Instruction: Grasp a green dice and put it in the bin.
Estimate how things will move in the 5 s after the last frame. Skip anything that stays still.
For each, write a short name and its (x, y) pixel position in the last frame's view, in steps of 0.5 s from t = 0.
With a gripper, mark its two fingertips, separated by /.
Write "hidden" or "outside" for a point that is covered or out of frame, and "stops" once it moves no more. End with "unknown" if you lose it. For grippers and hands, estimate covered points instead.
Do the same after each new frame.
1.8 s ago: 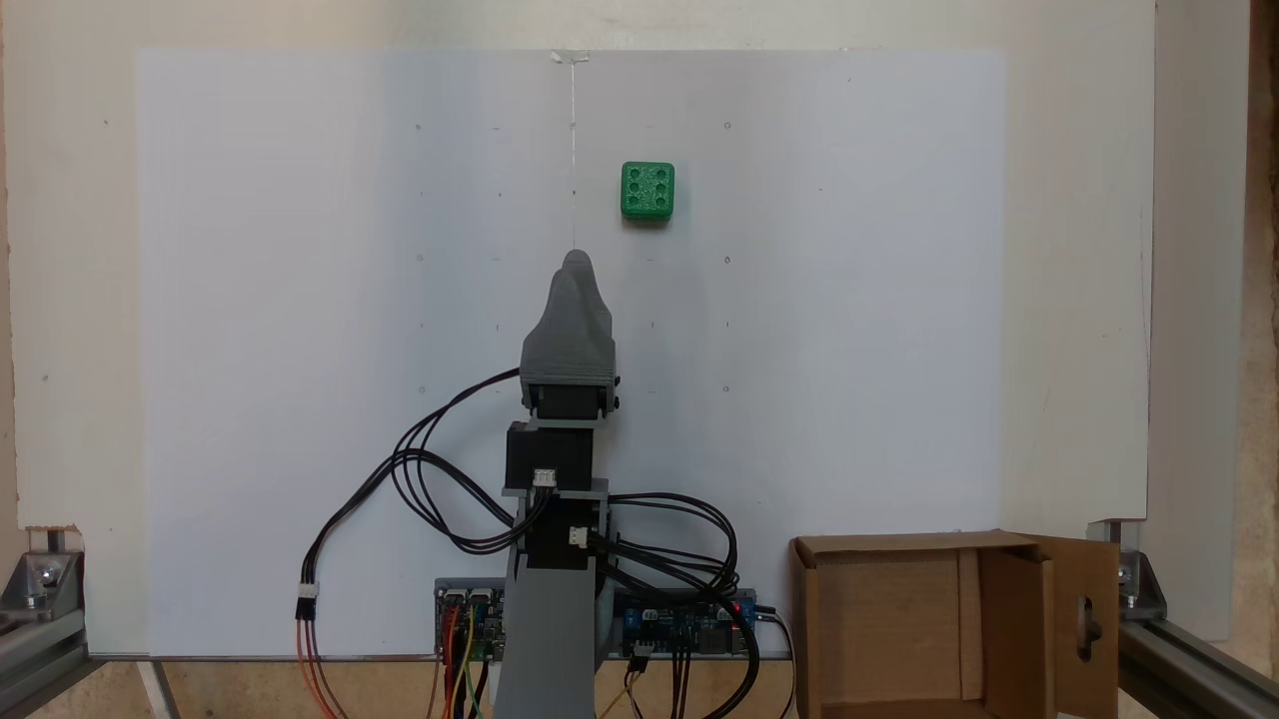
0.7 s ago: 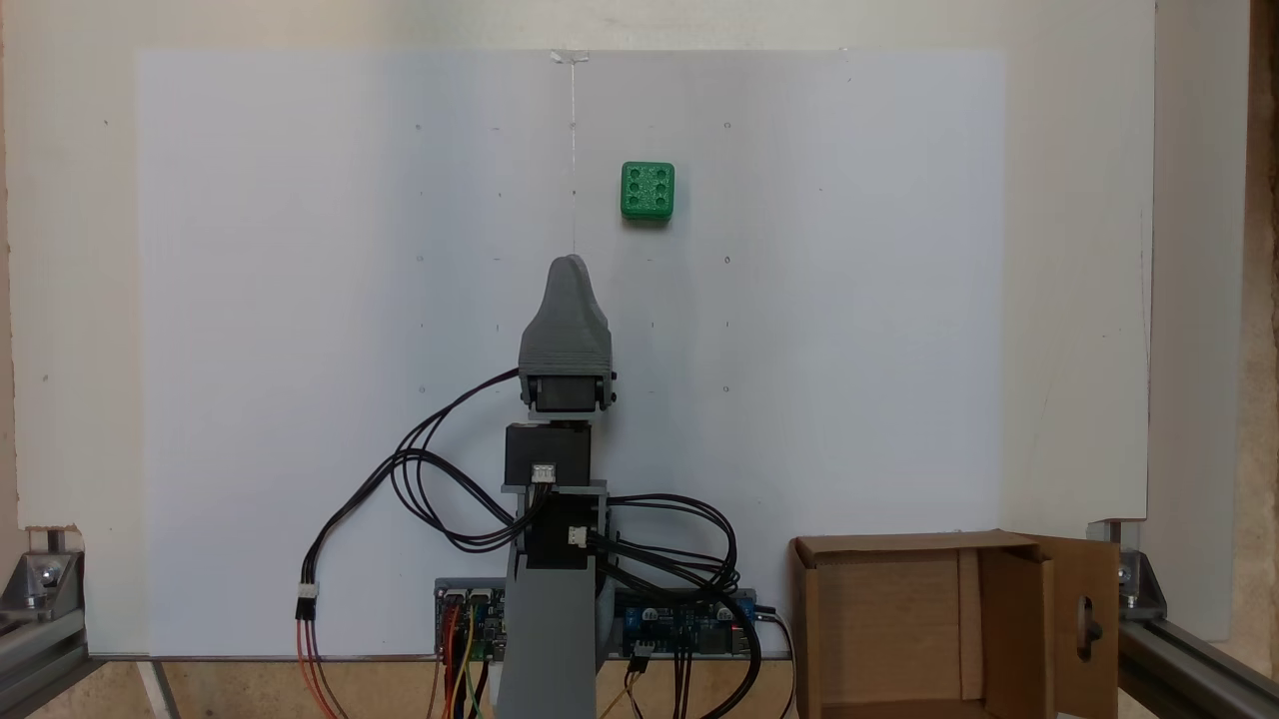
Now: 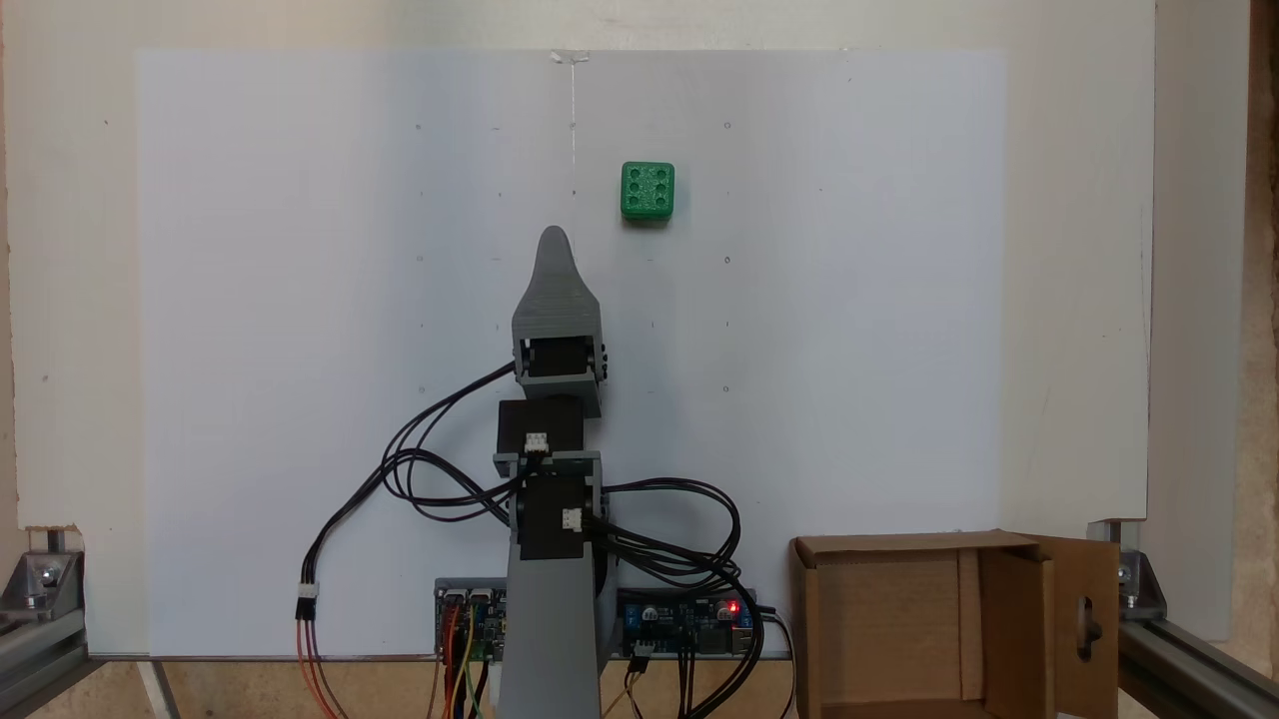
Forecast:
gripper: (545, 218)/(553, 256) (576, 207)/(574, 275) (628, 184)/(610, 269) (625, 167)/(620, 259) (631, 134)/(627, 225) (649, 109)/(641, 199) (652, 114)/(644, 200) (653, 108)/(646, 192) (651, 125)/(644, 205) (652, 120)/(645, 199) (659, 114)/(651, 192)

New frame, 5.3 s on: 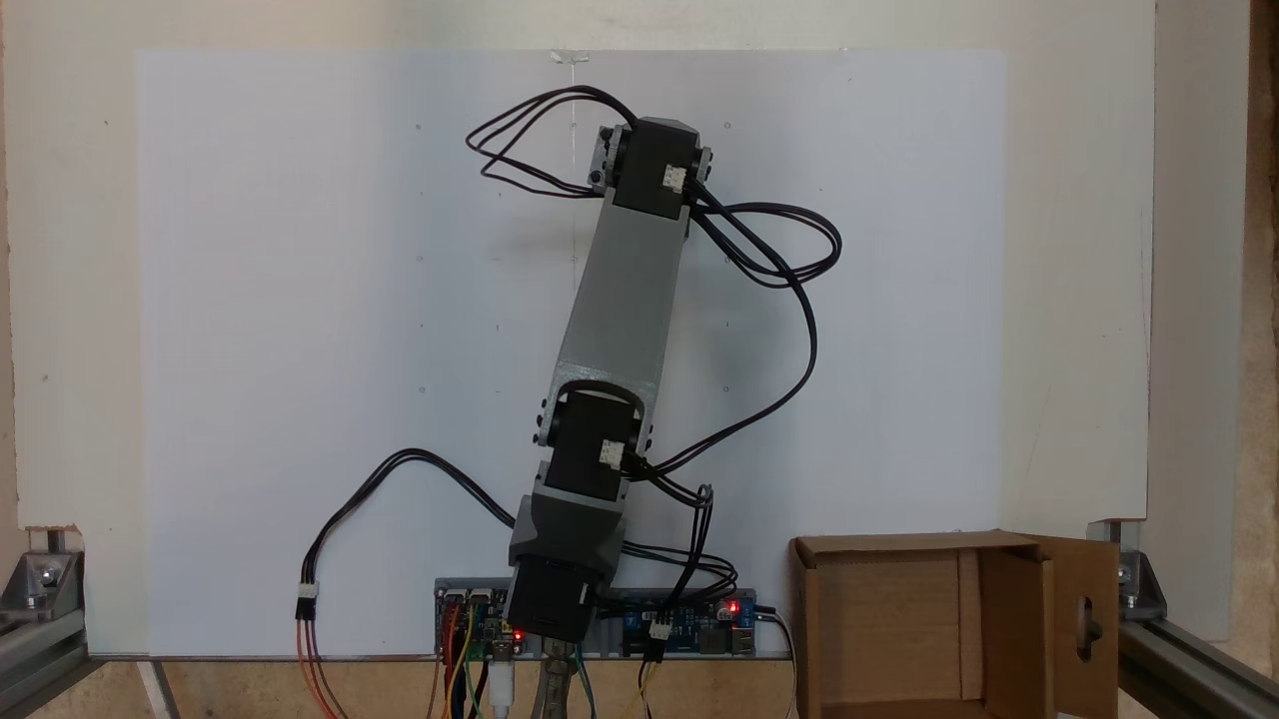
green dice: hidden hidden hidden hidden hidden hidden hidden hidden (929, 503) (926, 609) (926, 618)
gripper: (659, 119)/(651, 196) (658, 124)/(650, 200) (656, 128)/(649, 201) (657, 135)/(651, 197) (656, 149)/(651, 194) (657, 156)/(653, 194) (670, 127)/(664, 171) (778, 175)/(759, 217) (990, 426)/(946, 446) (1001, 636)/(953, 640) (991, 654)/(941, 658)

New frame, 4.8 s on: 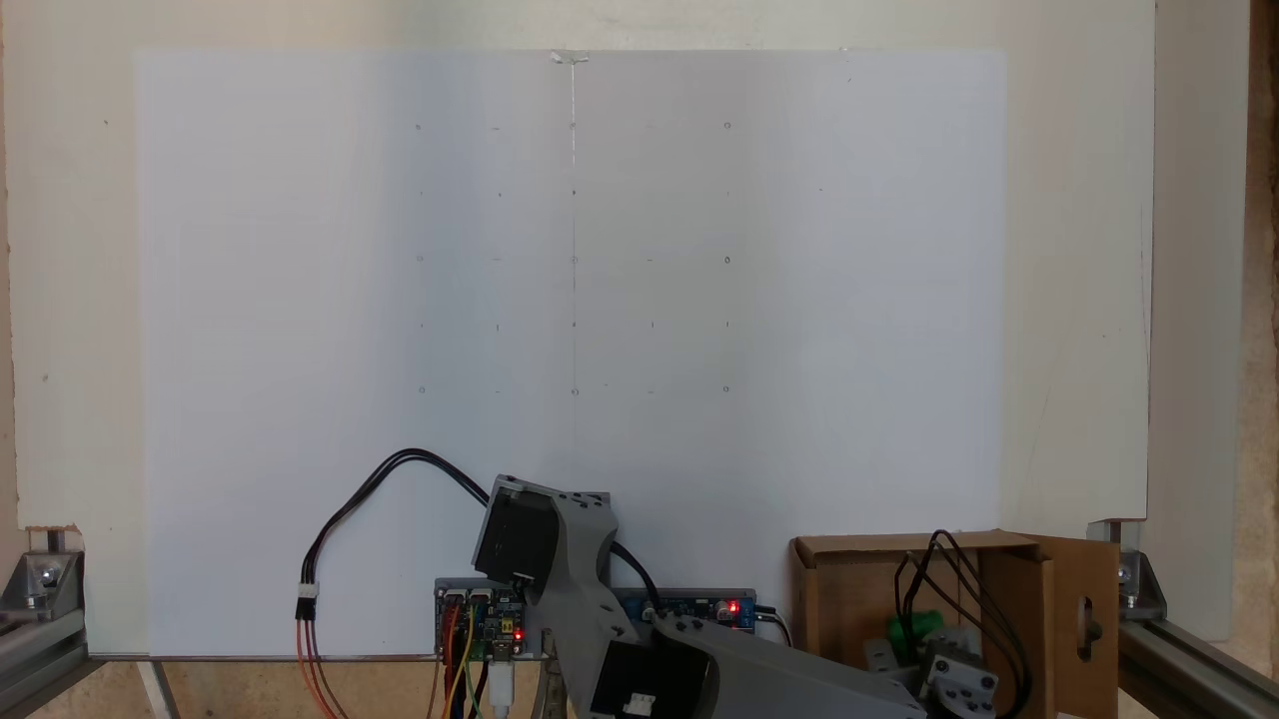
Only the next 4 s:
green dice: (915, 641) (943, 583) (925, 587) stops
gripper: (987, 652)/(942, 656) (1040, 655)/(957, 661) (1094, 323)/(1000, 366) (584, 67)/(588, 154) (533, 145)/(549, 198) (548, 195)/(562, 216) (558, 250)/(570, 260) (573, 265)/(584, 270) (569, 264)/(580, 269)

